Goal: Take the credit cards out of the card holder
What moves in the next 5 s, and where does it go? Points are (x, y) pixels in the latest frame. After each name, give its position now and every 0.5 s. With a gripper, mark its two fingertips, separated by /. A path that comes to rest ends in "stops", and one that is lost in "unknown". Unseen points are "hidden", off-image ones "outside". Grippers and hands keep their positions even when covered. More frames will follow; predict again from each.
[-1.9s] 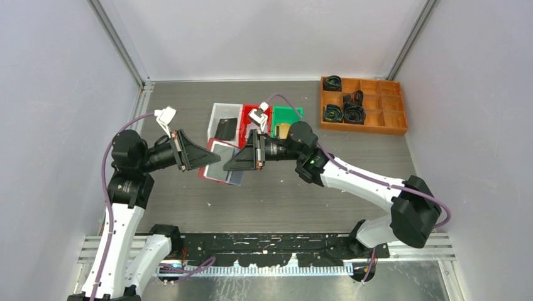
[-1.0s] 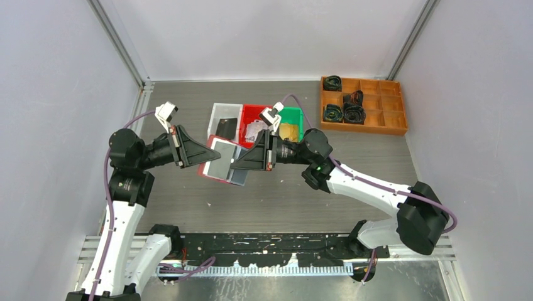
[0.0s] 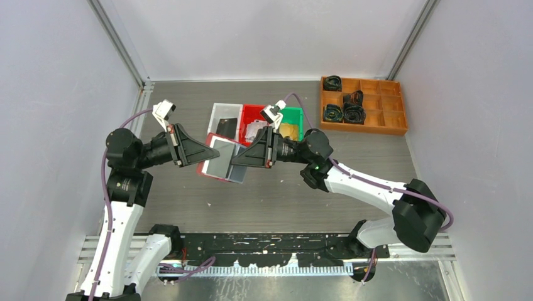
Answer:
red card holder: (223, 159) (223, 158) (223, 158) (223, 157) (222, 156) (222, 156) (222, 156) (221, 157) (220, 155) (216, 160) (212, 170)
black credit card: (220, 158) (220, 158) (220, 157) (219, 157) (219, 156) (219, 156) (224, 158) (232, 160) (244, 165) (248, 140) (238, 121)
robot's left gripper: (219, 152)/(218, 151) (218, 151)/(218, 151) (218, 151)/(218, 151) (218, 150)/(218, 150) (218, 149)/(218, 149) (218, 149)/(218, 149) (218, 149)/(217, 149) (217, 149)/(217, 149) (217, 148)/(217, 148) (212, 149)/(212, 149) (208, 165)/(208, 166)
robot's right gripper: (231, 161)/(230, 161) (230, 161)/(230, 161) (235, 166)/(235, 166) (232, 165)/(230, 164) (227, 169)/(226, 168) (226, 167)/(226, 167) (232, 168)/(232, 168) (231, 164)/(229, 164) (239, 167)/(239, 167) (259, 140)/(259, 140) (235, 113)/(235, 113)

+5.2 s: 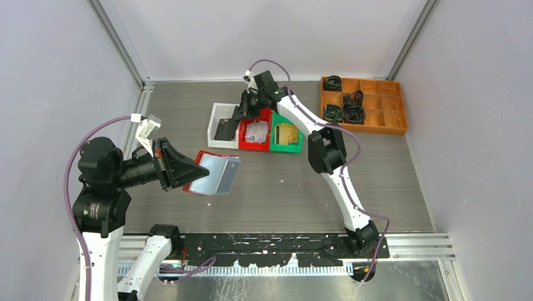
robot's right gripper: (234, 121)/(234, 121) (223, 128)/(224, 128) (219, 125)/(230, 123) (224, 113)/(234, 114) (239, 155)/(238, 158) (241, 177)/(239, 168) (236, 181)/(237, 172) (235, 179)/(237, 170) (234, 183)/(234, 172) (234, 180)/(235, 163) (225, 170)/(236, 148)

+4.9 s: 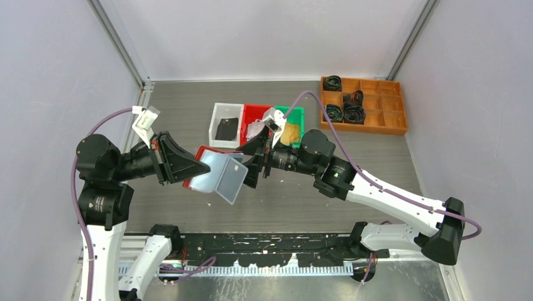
red card holder: (215, 173) (213, 175) (210, 178) (213, 178) (216, 179) (221, 181) (226, 183) (224, 182) (218, 167) (215, 158) (215, 153)
black credit card with chip: hidden hidden hidden hidden (207, 184) (212, 184) (214, 183) (207, 180) (207, 166) (207, 157) (208, 152)
robot's left gripper: (210, 164)/(210, 165) (210, 167)/(210, 168) (210, 169)/(210, 170) (210, 174)/(210, 175) (209, 170)/(209, 175) (205, 163)/(206, 170) (209, 168)/(210, 178) (210, 176)/(210, 178) (208, 162)/(209, 162) (207, 152)/(208, 152) (208, 147)/(209, 147)
robot's right gripper: (226, 171)/(236, 150) (223, 183)/(232, 153) (215, 190)/(218, 157) (213, 192)/(212, 184) (215, 191)/(215, 188) (222, 190)/(222, 188) (223, 192)/(223, 189) (217, 190)/(217, 187) (230, 154)/(238, 141) (226, 155)/(230, 153) (225, 159)/(228, 160)

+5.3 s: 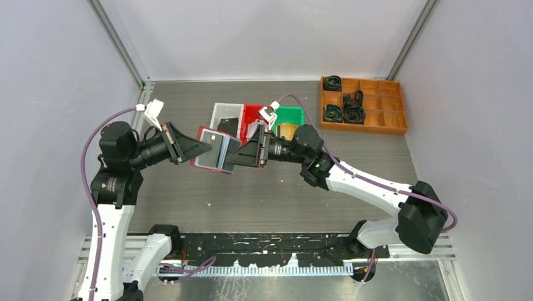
robot's right gripper: (225, 159)/(227, 161) (223, 157)/(223, 159) (217, 157)/(218, 157) (215, 160)/(215, 160) (217, 157)/(217, 158) (213, 153)/(213, 153) (218, 156)/(218, 156) (221, 158)/(221, 158) (217, 154)/(216, 155) (211, 153)/(211, 154) (215, 155)/(215, 155)

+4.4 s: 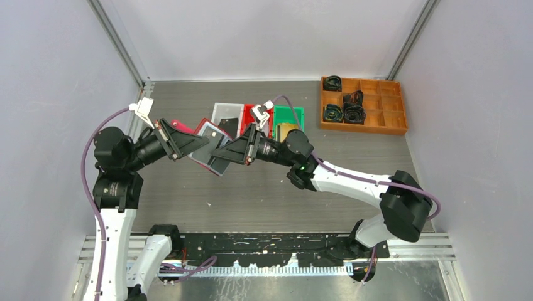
red card holder: (211, 146) (212, 148) (213, 149) (212, 146) (209, 143) (212, 147) (210, 145) (211, 149) (211, 155) (213, 159) (213, 165)
black credit card with chip: (207, 145) (209, 146) (213, 148) (216, 151) (215, 150) (214, 150) (234, 154) (246, 128) (232, 125) (227, 127) (227, 129)
robot's left gripper: (208, 139)/(208, 139) (206, 138)/(207, 138) (208, 139)/(209, 139) (208, 139)/(208, 139) (207, 138)/(208, 138) (207, 139)/(207, 139) (205, 138)/(206, 138) (203, 140)/(204, 141) (203, 146)/(204, 147) (204, 150)/(205, 151) (205, 153)/(206, 154)
robot's right gripper: (212, 153)/(212, 154) (212, 153)/(212, 153) (219, 156)/(219, 156) (222, 159)/(222, 159) (219, 155)/(217, 157) (218, 155)/(217, 155) (235, 162)/(235, 162) (253, 133)/(253, 133) (228, 124)/(228, 124) (224, 128)/(227, 129) (227, 124)/(236, 126)

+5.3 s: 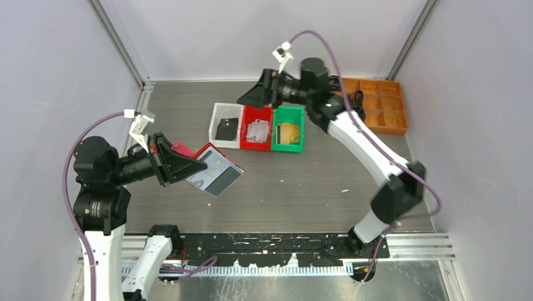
red card holder: (213, 170) (214, 176) (214, 179) (212, 170) (213, 165) (211, 173) (206, 174) (212, 166) (217, 149) (218, 146) (219, 151)
robot's left gripper: (206, 160)/(207, 162) (207, 167)/(208, 169) (208, 170)/(208, 172) (206, 159)/(209, 164) (207, 159)/(208, 160) (208, 173)/(208, 175) (207, 173)/(208, 177) (209, 167)/(211, 171) (207, 159)/(208, 160) (205, 150)/(205, 150) (204, 159)/(205, 160)
robot's right gripper: (237, 103)/(248, 101) (227, 178)/(223, 160) (213, 185)/(213, 183) (214, 166)/(215, 165) (214, 158)/(214, 154) (217, 172)/(215, 159) (215, 180)/(215, 179) (219, 165)/(219, 164) (227, 147)/(228, 146) (221, 147)/(223, 142) (228, 144)/(230, 136)

